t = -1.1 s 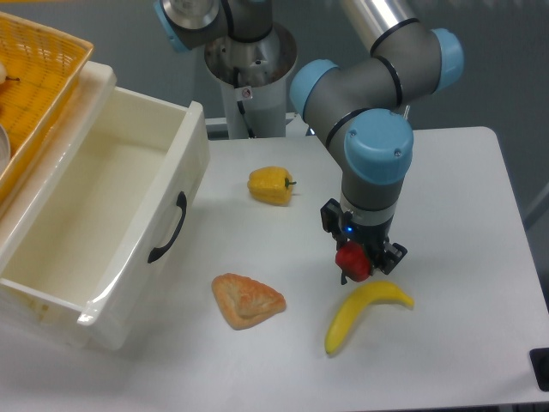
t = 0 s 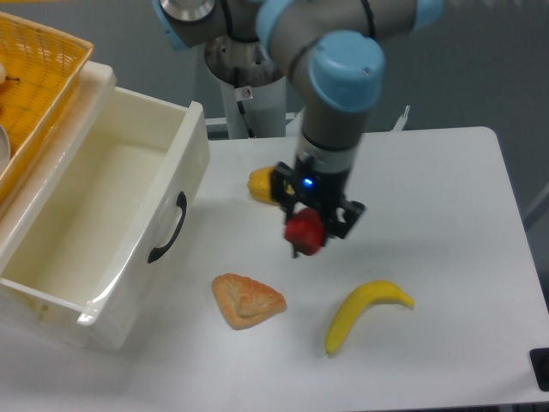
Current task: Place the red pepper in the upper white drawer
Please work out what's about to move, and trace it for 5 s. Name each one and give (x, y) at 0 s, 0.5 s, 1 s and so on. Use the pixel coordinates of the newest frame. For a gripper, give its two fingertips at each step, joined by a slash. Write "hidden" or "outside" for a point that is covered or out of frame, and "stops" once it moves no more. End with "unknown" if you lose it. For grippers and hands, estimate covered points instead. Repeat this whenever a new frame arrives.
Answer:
red bell pepper: (305, 231) (231, 209) (140, 192) (103, 189) (103, 190) (104, 191) (105, 196) (105, 200) (103, 202) (104, 210) (105, 215)
gripper: (314, 239)/(295, 228) (238, 218)/(218, 206) (142, 200)/(126, 184) (106, 197)/(94, 180) (96, 202)/(88, 184) (100, 200)/(94, 181) (99, 204)/(94, 185) (101, 209)/(96, 190) (98, 211)/(93, 189) (102, 216)/(95, 184) (102, 226)/(92, 180)

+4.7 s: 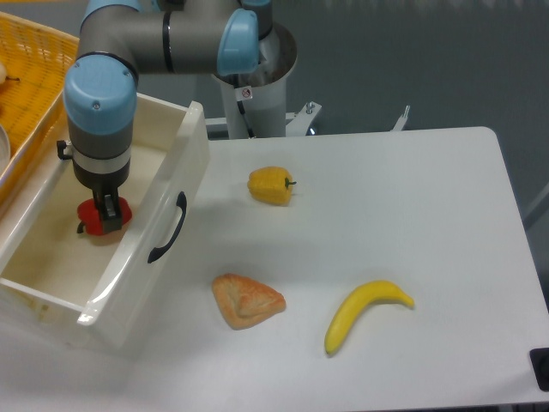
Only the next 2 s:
gripper: (103, 222)/(94, 181) (99, 225)/(90, 179) (95, 227)/(84, 180) (124, 242)/(101, 196) (229, 255)/(183, 219)

